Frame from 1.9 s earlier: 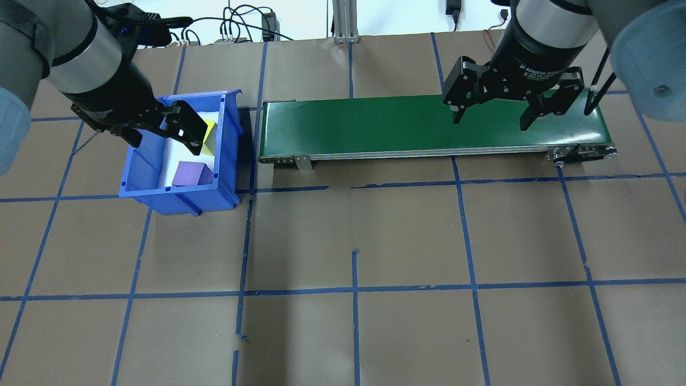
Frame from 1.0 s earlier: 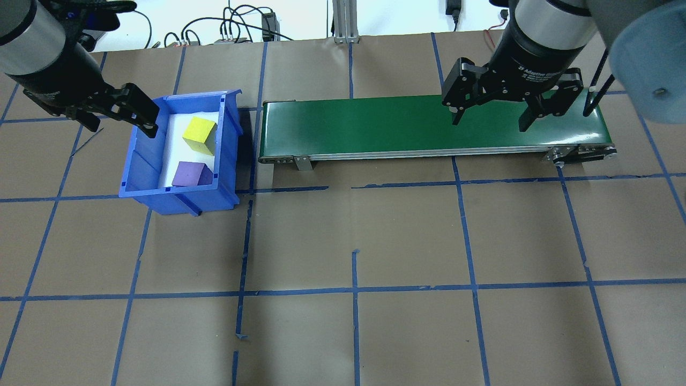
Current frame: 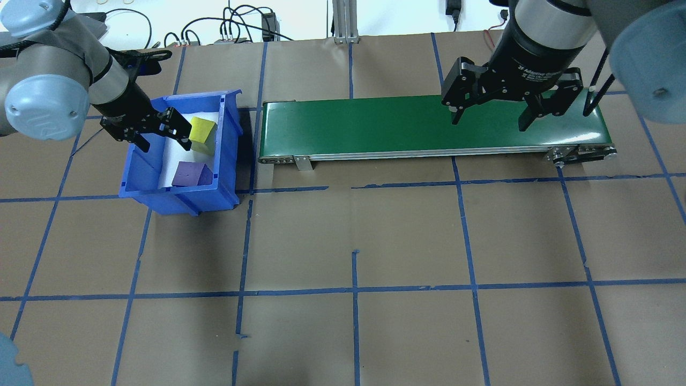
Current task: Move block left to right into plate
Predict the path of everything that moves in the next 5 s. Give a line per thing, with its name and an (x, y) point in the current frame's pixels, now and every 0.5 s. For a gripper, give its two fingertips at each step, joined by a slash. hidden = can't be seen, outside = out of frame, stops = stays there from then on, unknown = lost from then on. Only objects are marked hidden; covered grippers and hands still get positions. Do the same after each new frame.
purple block: (192, 176) (192, 176) (192, 176) (192, 176) (184, 144) (215, 120) (277, 119) (305, 124) (314, 122) (329, 119) (344, 119)
robot's left gripper: (148, 148)/(187, 147) (161, 151)/(198, 152) (168, 161)/(203, 162) (189, 181)/(199, 182) (179, 155)/(189, 156) (200, 100)/(211, 103) (279, 114)/(290, 117) (284, 115)/(320, 125) (263, 90)/(301, 99) (182, 72)/(220, 82) (157, 97)/(191, 111)

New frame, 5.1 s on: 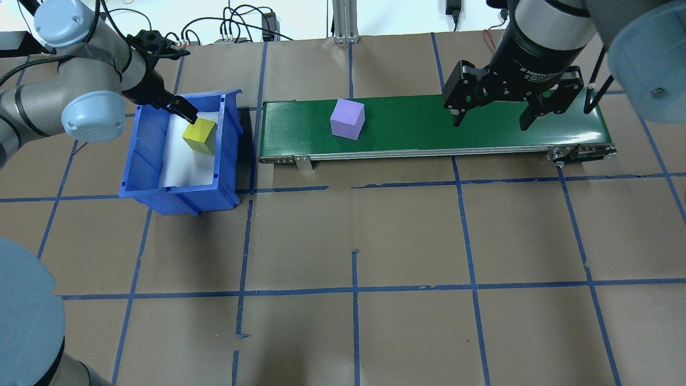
purple block: (347, 119) (362, 118) (376, 117) (391, 117) (405, 116) (420, 116) (433, 115) (448, 115) (462, 114) (476, 113) (486, 113)
yellow block: (199, 135) (199, 135) (199, 135) (199, 135) (197, 135) (184, 100) (200, 58) (269, 94) (295, 117) (305, 123) (314, 121)
robot's left gripper: (161, 106)/(193, 120) (169, 121)/(201, 133) (175, 122)/(207, 131) (181, 128)/(211, 136) (194, 137)/(208, 141) (180, 110)/(195, 115) (187, 59)/(204, 65) (265, 97)/(279, 101) (274, 118)/(309, 128) (251, 100)/(289, 112) (184, 117)/(231, 128)
robot's right gripper: (458, 121)/(519, 125) (460, 122)/(521, 125) (478, 120)/(541, 118) (517, 102)/(582, 102) (621, 94)/outside (656, 103)/outside (598, 102)/(635, 111) (572, 106)/(603, 117) (556, 109)/(586, 119) (529, 108)/(560, 118) (506, 100)/(539, 113)

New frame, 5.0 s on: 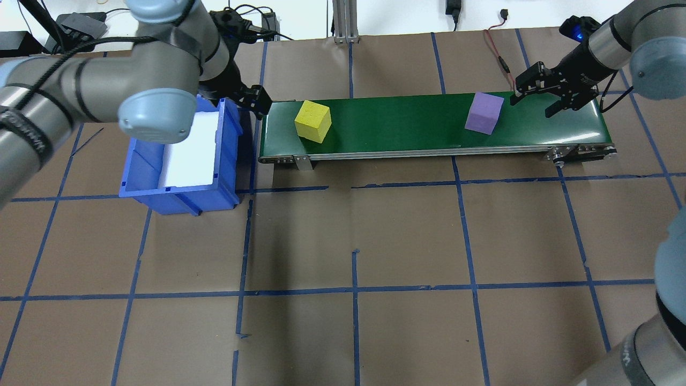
purple block: (485, 113) (504, 112) (519, 112) (531, 112) (540, 112) (576, 116) (638, 121) hidden hidden hidden hidden
yellow block: (313, 121) (333, 120) (346, 120) (359, 119) (371, 119) (388, 118) (401, 117) (416, 116) (426, 116) (443, 115) (461, 115)
robot's left gripper: (187, 115)/(234, 126) (165, 133)/(217, 141) (167, 135)/(220, 141) (173, 138)/(226, 141) (174, 138)/(227, 141) (174, 138)/(227, 141) (174, 138)/(227, 142) (174, 138)/(227, 142) (174, 138)/(227, 142) (174, 138)/(227, 141) (165, 129)/(218, 132)
robot's right gripper: (506, 100)/(539, 113) (504, 97)/(537, 110) (505, 97)/(539, 109) (509, 102)/(542, 113) (525, 115)/(543, 119) (559, 116)/(577, 119) (655, 134)/(675, 136) outside outside outside outside

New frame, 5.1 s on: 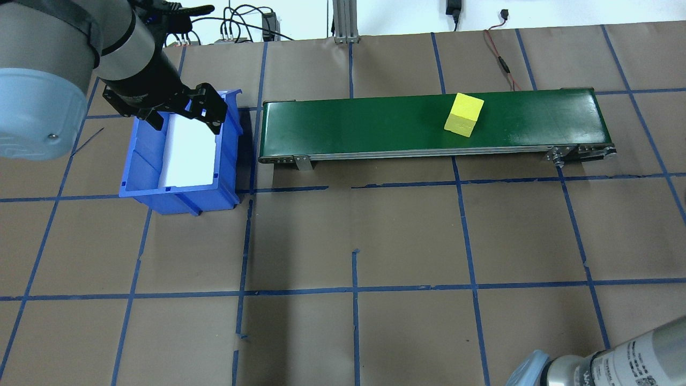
yellow block: (464, 115) (478, 114) (493, 114) (507, 113) (522, 112) (537, 112) (551, 112) (559, 117) (606, 134) (665, 157) hidden
robot's right gripper: outside (614, 112)/(653, 122) (573, 101)/(610, 113) (550, 98)/(586, 110) (544, 92)/(580, 106) (537, 93)/(571, 107) (533, 98)/(564, 111) (543, 117)/(556, 121) (584, 130)/(597, 133) outside outside

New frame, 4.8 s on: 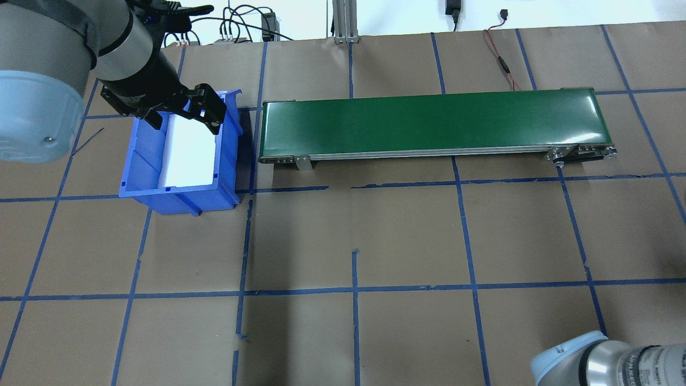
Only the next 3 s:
robot's right gripper: outside outside outside outside outside (681, 146)/outside (543, 137)/(605, 140)

